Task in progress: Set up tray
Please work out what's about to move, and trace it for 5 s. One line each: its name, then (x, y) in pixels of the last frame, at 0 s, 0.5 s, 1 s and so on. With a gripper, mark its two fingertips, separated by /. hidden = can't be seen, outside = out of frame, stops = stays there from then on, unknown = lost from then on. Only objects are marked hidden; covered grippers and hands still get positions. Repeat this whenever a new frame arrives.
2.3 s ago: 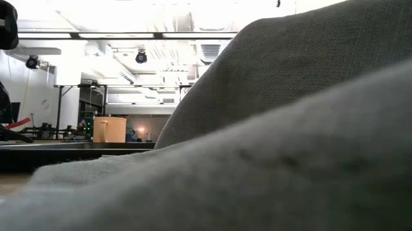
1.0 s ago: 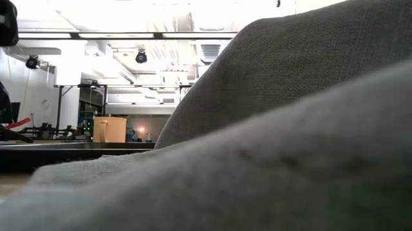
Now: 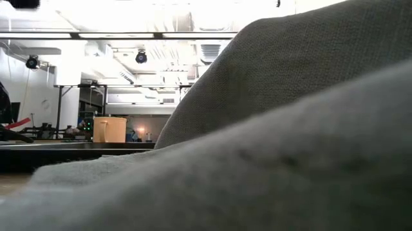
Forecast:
robot's left gripper: outside (75, 1)/outside (79, 11)/(78, 4) (91, 13)/(92, 6) (98, 21)/(103, 16) (102, 32)/(107, 28) (130, 37)/(135, 33) (128, 50)/(132, 48) (119, 75)/(123, 74) (116, 99)/(124, 100) (112, 109)/(120, 112)

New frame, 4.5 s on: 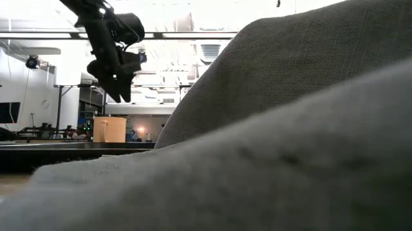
orange mug: (109, 132) (109, 132) (109, 132) (107, 126) (110, 115) (116, 111) (108, 116) (101, 129) stops
robot's left gripper: (116, 99)/(124, 100) (112, 110)/(120, 113) (110, 122)/(114, 125) (111, 120)/(111, 120) (113, 102)/(113, 102) (109, 97)/(109, 97) (104, 104)/(104, 104) (99, 118)/(99, 118) (98, 119)/(98, 119) (99, 119)/(97, 119) (123, 91)/(122, 90)

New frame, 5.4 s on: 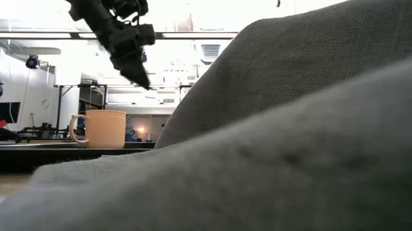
robot's left gripper: (147, 84)/(148, 82) (138, 50)/(135, 44) (112, 46)/(107, 40) (98, 35)/(91, 28) (96, 54)/(89, 50) (97, 59)/(90, 55) (98, 71)/(91, 68) (98, 84)/(91, 82) (100, 80)/(93, 77) stops
robot's right gripper: (321, 80)/(317, 79) (321, 80)/(317, 79) (321, 80)/(317, 79) (321, 80)/(317, 79) (321, 80)/(317, 79) (320, 75)/(317, 74) (321, 49)/(317, 51) (311, 72)/(309, 73) (301, 111)/(301, 109) (304, 149)/(306, 142) (306, 159)/(309, 153)

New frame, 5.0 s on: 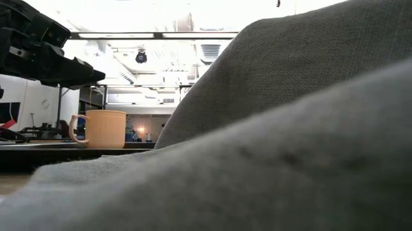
beige plate: hidden hidden hidden hidden (173, 120) (132, 136) (93, 134) (87, 131) (81, 127) (76, 126) (77, 134)
robot's right gripper: (306, 159)/(309, 153) (305, 156)/(305, 156) (281, 137)/(281, 137) (261, 121)/(261, 121) (227, 136)/(227, 136) (193, 138)/(193, 138) (165, 140)/(165, 140) (163, 139)/(163, 139) (156, 134)/(155, 134) (152, 133)/(151, 133) (151, 133)/(145, 127)

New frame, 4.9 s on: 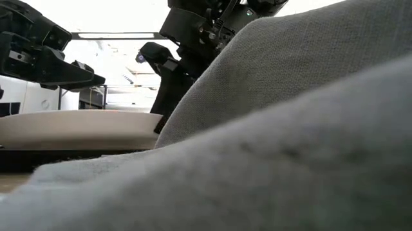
beige plate: (77, 131) (77, 149) stops
robot's left gripper: (100, 84)/(93, 82) (100, 84)/(93, 82) (100, 85)/(93, 82) (100, 85)/(93, 83) (102, 78)/(95, 75) (102, 80)/(95, 76) (104, 73)/(98, 68) (106, 66)/(100, 60) (101, 35)/(90, 28) (105, 10)/(89, 2) outside
robot's right gripper: (150, 132)/(145, 128) (149, 130)/(138, 120) (138, 110)/(129, 102) (144, 113)/(138, 111) (200, 109)/(188, 114) (235, 66)/(228, 67) (271, 55)/(264, 57) (297, 52)/(291, 53) (310, 64)/(303, 63) (302, 96)/(299, 94) (307, 108)/(302, 103)

